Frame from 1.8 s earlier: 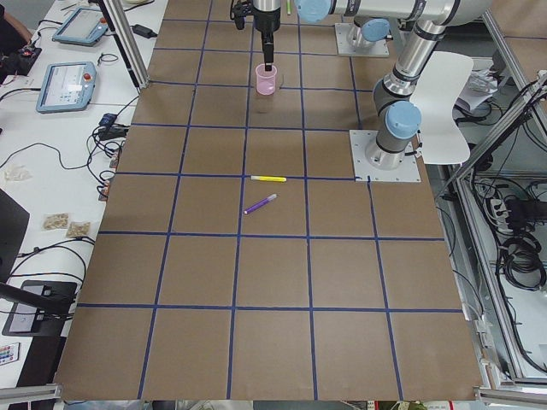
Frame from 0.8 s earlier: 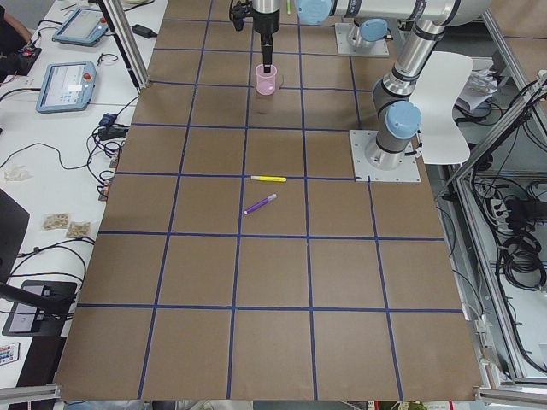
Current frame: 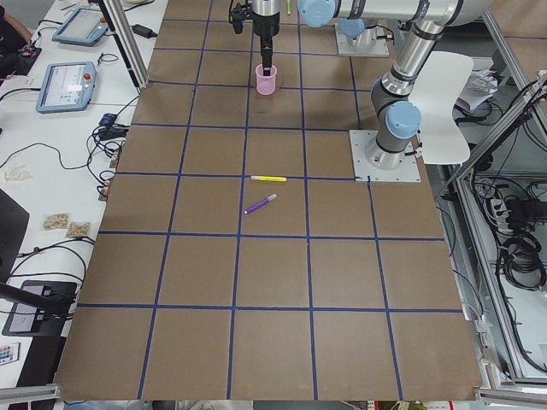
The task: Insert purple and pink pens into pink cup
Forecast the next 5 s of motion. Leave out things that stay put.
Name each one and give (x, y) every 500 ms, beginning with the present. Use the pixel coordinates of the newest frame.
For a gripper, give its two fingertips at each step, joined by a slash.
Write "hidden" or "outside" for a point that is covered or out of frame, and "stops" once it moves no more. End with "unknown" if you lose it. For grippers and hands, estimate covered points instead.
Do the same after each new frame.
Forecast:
pink pen: hidden hidden hidden hidden (261, 3) hidden hidden hidden (246, 16) (256, 35) (264, 52)
left gripper: (267, 75)/(267, 70) (266, 77)/(266, 72) (265, 91)/(266, 86) (262, 127)/(266, 122) (260, 158)/(265, 152) (259, 183)/(264, 177) (258, 208)/(264, 202) (257, 217)/(260, 210) (255, 219)/(256, 210) (253, 217)/(252, 210) (247, 212)/(247, 207)
right gripper: outside outside outside outside (270, 6)/(270, 2) outside outside outside (257, 20)/(259, 17) (266, 38)/(268, 34) (273, 53)/(275, 50)

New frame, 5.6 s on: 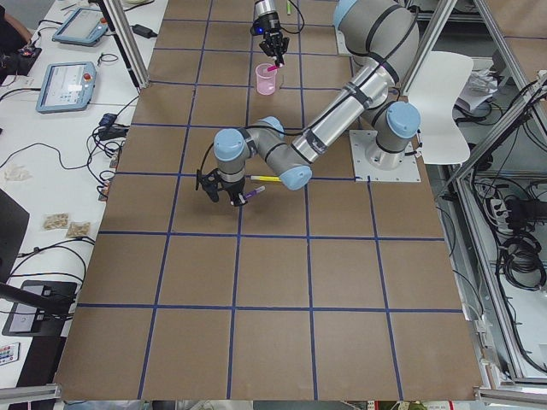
purple pen: (249, 196) (229, 162) (230, 123) (233, 84) (239, 63) (248, 65) (257, 67) (260, 71) (262, 74) stops
left gripper: (238, 205)/(238, 201) (214, 168)/(214, 164) (216, 127)/(217, 123) (221, 85)/(222, 82) (228, 62)/(229, 59) (237, 64)/(238, 61) (247, 66)/(247, 62) (249, 67)/(250, 63) (251, 68)/(251, 64) (250, 69)/(251, 64) (246, 70)/(248, 65)
right gripper: (279, 67)/(282, 64) (258, 56)/(273, 54) outside outside outside outside outside outside outside outside outside

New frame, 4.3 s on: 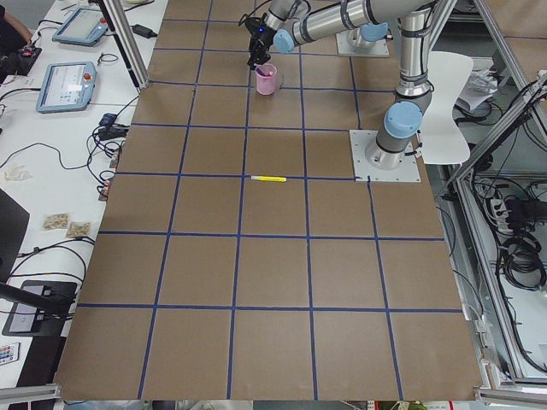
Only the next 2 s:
left gripper: (252, 69)/(252, 64) (248, 70)/(249, 64) (244, 70)/(247, 65) (245, 76)/(248, 71) (251, 88)/(253, 82)

